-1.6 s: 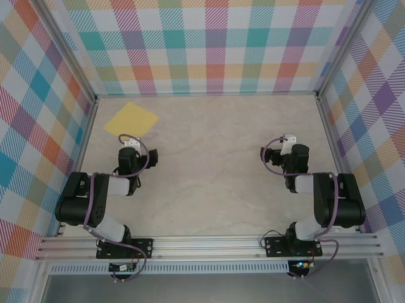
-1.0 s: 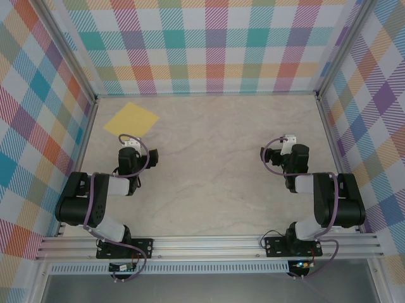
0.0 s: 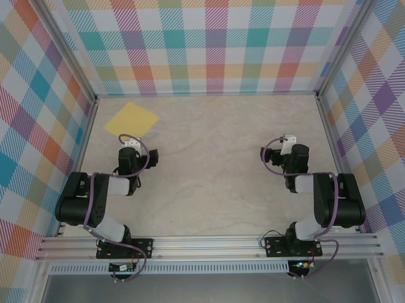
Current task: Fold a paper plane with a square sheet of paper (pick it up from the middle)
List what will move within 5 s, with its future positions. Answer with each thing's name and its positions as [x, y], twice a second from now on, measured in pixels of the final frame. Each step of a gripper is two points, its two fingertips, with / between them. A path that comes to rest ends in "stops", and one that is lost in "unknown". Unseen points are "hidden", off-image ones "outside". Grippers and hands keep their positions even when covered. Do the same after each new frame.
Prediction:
yellow square paper sheet: [131, 123] [131, 123] [131, 123] [131, 123] [135, 131] [149, 142] [166, 153] [172, 157] [177, 161] [191, 167] [199, 169]
robot's left gripper: [131, 151]/[152, 150] [132, 151]/[153, 150] [125, 141]/[147, 139] [131, 124]/[148, 114] [139, 135]/[154, 123] [176, 163]/[189, 148] [155, 149]/[170, 132] [122, 183]/[138, 168] [127, 187]/[145, 174] [134, 191]/[153, 180] [140, 187]/[160, 177]
robot's right gripper: [264, 147]/[284, 146] [264, 147]/[284, 146] [267, 141]/[288, 143] [258, 131]/[274, 139] [253, 136]/[267, 146] [244, 156]/[258, 166] [215, 165]/[231, 172] [172, 161]/[188, 164] [169, 166]/[185, 168] [201, 178]/[217, 174] [192, 162]/[207, 164]

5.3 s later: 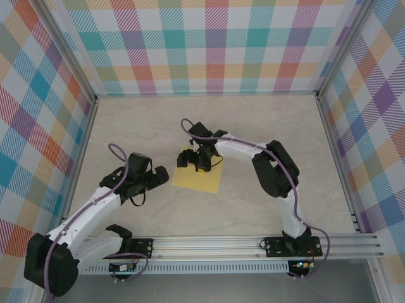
yellow square paper sheet: [199, 169] [205, 172] [211, 174] [214, 176] stops
robot's left gripper: [143, 185]/[163, 175] [148, 186]/[168, 177] [160, 180]/[179, 172] [163, 179]/[182, 170] [163, 179]/[182, 170] [164, 177]/[182, 168] [163, 179]/[182, 170] [166, 177]/[185, 169] stops
robot's right gripper: [180, 167]/[196, 170] [195, 183]/[210, 181] [206, 165]/[227, 163] [207, 167]/[227, 168] [212, 170]/[232, 174] [209, 164]/[231, 165] [207, 173]/[228, 172] [206, 175]/[227, 174] stops

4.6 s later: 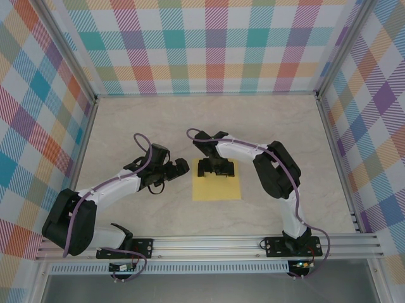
yellow square paper sheet: [216, 179] [214, 179] [212, 179] [210, 179] [210, 179] [210, 179] [210, 179] [210, 179] [210, 179] [211, 177] [206, 169]
robot's left gripper: [167, 177]/[186, 168] [167, 177]/[186, 168] [166, 177]/[184, 168] [166, 175]/[185, 166] [167, 174]/[185, 165] [164, 174]/[182, 164] [162, 175]/[179, 165] stops
robot's right gripper: [205, 176]/[226, 176] [206, 176]/[225, 176] [210, 172]/[219, 172] [203, 155]/[211, 157] [203, 156]/[219, 161] [198, 172]/[220, 171] [199, 178]/[221, 175] [198, 175]/[220, 173] [197, 178]/[219, 176] [200, 178]/[217, 176] [206, 176]/[211, 176]

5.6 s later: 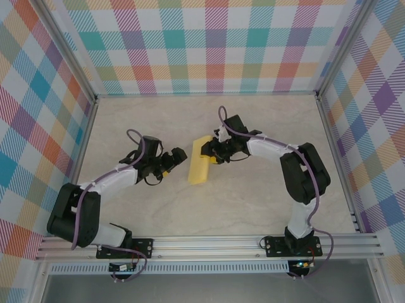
yellow square paper sheet: [201, 160] [210, 167] [216, 167] [218, 168] stops
robot's left gripper: [170, 170]/[185, 158] [180, 168]/[193, 159] [189, 168]/[201, 160] [201, 169]/[211, 163] [210, 169]/[217, 165] [214, 167]/[214, 166] [213, 168]/[213, 168] [211, 169]/[213, 168] [194, 162]/[202, 159] stops
robot's right gripper: [200, 156]/[205, 160] [208, 162]/[219, 168] [214, 162]/[227, 168] [220, 164]/[232, 172] [220, 162]/[232, 171] [221, 161]/[232, 170] [226, 166]/[235, 173] [225, 168]/[234, 175] [223, 168]/[233, 173] stops

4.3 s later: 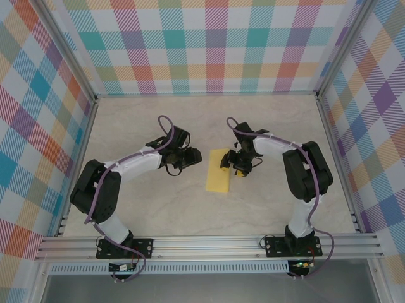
robot's left gripper: [192, 163]/[200, 160] [192, 163]/[200, 160] [192, 163]/[200, 160] [192, 164]/[200, 161] [191, 165]/[200, 162] [191, 165]/[200, 162] [192, 165]/[200, 162] [192, 166]/[200, 163] [194, 167]/[202, 164] [205, 165]/[205, 165] [212, 167]/[212, 167]

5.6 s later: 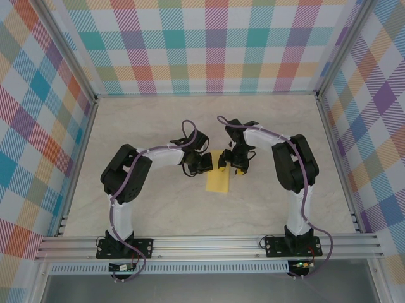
robot's right gripper: [223, 170]/[236, 173] [227, 155]/[235, 159] [223, 165]/[223, 165] [226, 171]/[226, 171] [228, 175]/[229, 176] [226, 174]/[226, 174] [228, 180]/[228, 180] [227, 183]/[227, 183] [226, 184]/[226, 184] [226, 188]/[226, 188] [226, 191]/[226, 191]

